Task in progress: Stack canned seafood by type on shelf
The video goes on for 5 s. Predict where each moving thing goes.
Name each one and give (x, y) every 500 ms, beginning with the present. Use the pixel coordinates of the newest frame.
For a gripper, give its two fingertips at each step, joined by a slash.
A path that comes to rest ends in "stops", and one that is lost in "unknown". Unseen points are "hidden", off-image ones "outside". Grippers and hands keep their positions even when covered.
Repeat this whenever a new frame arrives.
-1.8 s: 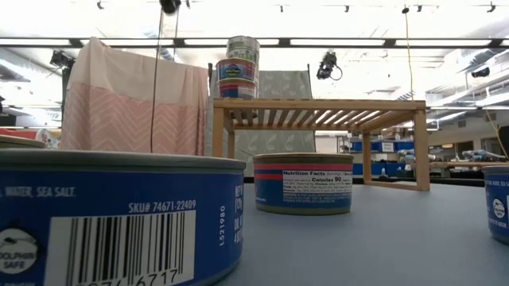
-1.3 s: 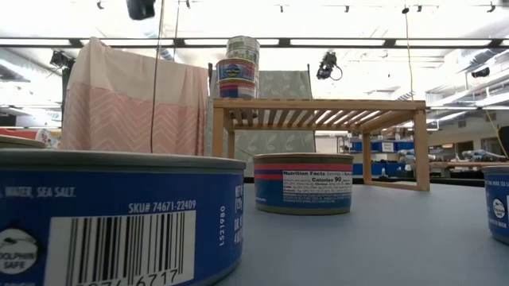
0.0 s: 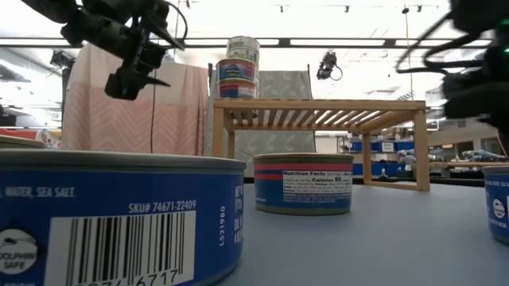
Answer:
green and white seafood can: hidden (333, 183) (330, 183) (287, 184) (259, 184) (259, 184) (259, 184) (259, 183) (259, 183) (258, 180) (255, 172)
robot's left gripper: (170, 84)/(184, 49) (164, 94)/(179, 60) (150, 97)/(165, 58) (149, 97)/(164, 58) (181, 88)/(190, 46) (182, 114)/(194, 70) (192, 102)/(202, 59) (191, 108)/(202, 65) (192, 110)/(203, 69) (194, 154)/(212, 112) (204, 178)/(226, 136)
robot's right gripper: outside (312, 147)/(326, 158) (336, 157)/(348, 160) (274, 166)/(285, 172) (224, 100)/(233, 111) (268, 139)/(273, 146) (281, 166)/(282, 167) (270, 143)/(271, 145) (267, 164)/(268, 165) (277, 174)/(278, 174) (286, 183)/(287, 183)

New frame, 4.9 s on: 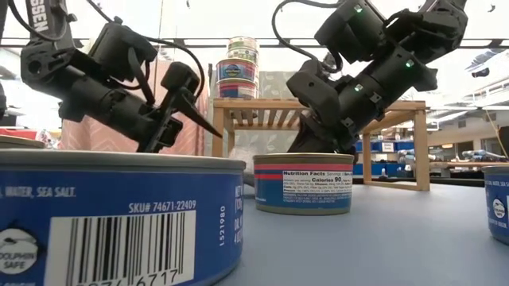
green and white seafood can: (255, 171) (254, 176) (256, 170) (258, 167) (256, 172) (255, 177) (254, 179) stops
robot's left gripper: (200, 180)/(222, 138) (223, 178)/(245, 134) (215, 185)/(239, 139) (223, 187)/(249, 142) (242, 173)/(264, 131) (247, 166)/(265, 125) (209, 175)/(228, 137) (218, 158)/(233, 118) (203, 181)/(225, 143) (204, 179)/(225, 141) (211, 176)/(231, 137)
robot's right gripper: (286, 182)/(286, 182) (280, 176)/(280, 176) (286, 181)/(286, 181) (287, 183)/(288, 183) (293, 191)/(294, 191) (285, 156)/(285, 156) (272, 150)/(272, 150) (254, 169)/(254, 169) (261, 165)/(261, 165) (272, 152)/(272, 152) (291, 172)/(291, 172)

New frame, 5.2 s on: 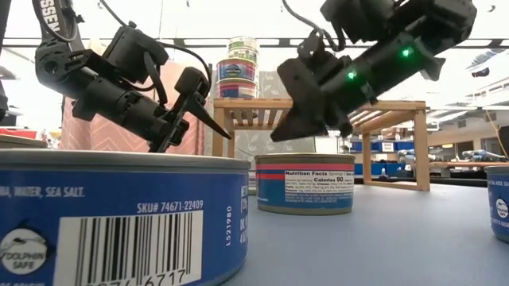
green and white seafood can: (254, 181) (254, 181) (255, 181) (259, 180) (260, 180) hidden hidden hidden (270, 58) hidden (234, 12)
robot's left gripper: (210, 177)/(231, 138) (211, 175)/(232, 136) (209, 180)/(230, 141) (213, 187)/(234, 148) (219, 191)/(244, 154) (236, 195)/(261, 158) (246, 186)/(261, 165) (252, 145)/(262, 125) outside outside (225, 18)/(228, 6)
robot's right gripper: (274, 141)/(274, 141) (276, 169)/(276, 169) (280, 182)/(280, 182) (284, 186)/(284, 186) (288, 189)/(288, 189) (288, 188)/(288, 188) (290, 187)/(290, 187) (289, 137)/(289, 137) (309, 24)/(309, 24) outside outside

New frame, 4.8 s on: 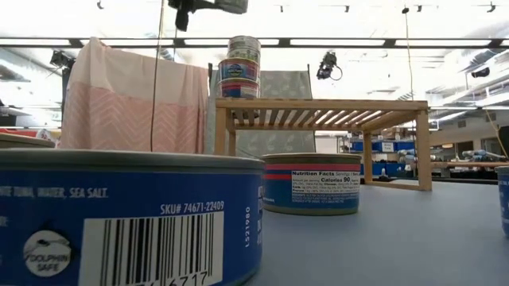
green and white seafood can: (231, 2) (239, 25) (231, 33) (238, 28) (239, 31) stops
robot's left gripper: (224, 7)/outside (229, 31)/(232, 20) (224, 36)/(227, 26) (230, 33)/(233, 22) (231, 36)/(235, 25) (232, 36)/(237, 21) (233, 33)/(238, 16) (233, 34)/(238, 16) (233, 34)/(238, 16) (234, 32)/(238, 14) (235, 29)/(238, 11)
robot's right gripper: outside outside (285, 14)/(285, 14) (280, 24)/(280, 24) (278, 28)/(278, 28) (277, 28)/(278, 28) (273, 12)/(275, 12) (261, 2)/(267, 4) (235, 6)/(244, 2) (233, 21)/(242, 13) (234, 22)/(243, 13)

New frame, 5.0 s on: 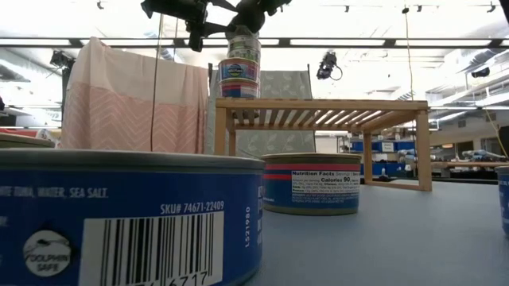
robot's left gripper: (235, 29)/(238, 11) (235, 29)/(238, 11) (235, 28)/(239, 10) (236, 26)/(239, 7) (227, 25)/(230, 6) (224, 29)/(227, 11) (224, 29)/(227, 11) (224, 29)/(227, 11) (224, 30)/(228, 12) (208, 20)/outside outside
robot's right gripper: (234, 22)/(243, 13) (239, 24)/(249, 15) (240, 29)/(248, 21) (243, 30)/(248, 24) (242, 30)/(248, 23) (240, 29)/(246, 22) (239, 25)/(248, 16) (237, 24)/(246, 16) (241, 27)/(250, 18) outside outside

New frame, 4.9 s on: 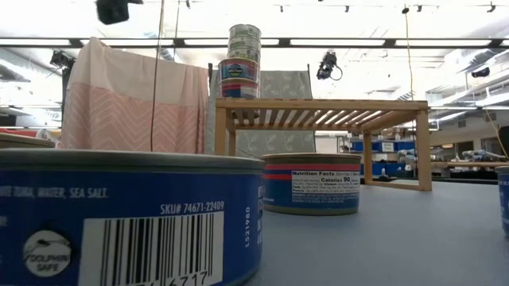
blue and pink salmon can: (311, 184) (311, 184) (311, 184) (311, 184) (305, 184) (298, 181) (295, 180) (295, 180) (295, 180) (301, 176) (316, 165)
robot's left gripper: (142, 3)/outside outside (172, 36)/(173, 3) (184, 34)/outside (195, 36)/outside (207, 51)/(214, 9) (211, 80)/(213, 48) (214, 105)/(220, 76) (224, 105)/(233, 78) (245, 120)/(257, 88) (250, 123)/(264, 91)
robot's right gripper: outside (332, 48)/(336, 72) (344, 92)/(349, 104) (344, 90)/(349, 111) (321, 161)/(330, 169) (291, 129)/(306, 143) (306, 114)/(310, 123) (308, 144)/(313, 147) (330, 154)/(333, 154) (327, 164)/(329, 164) (351, 185)/(351, 185)

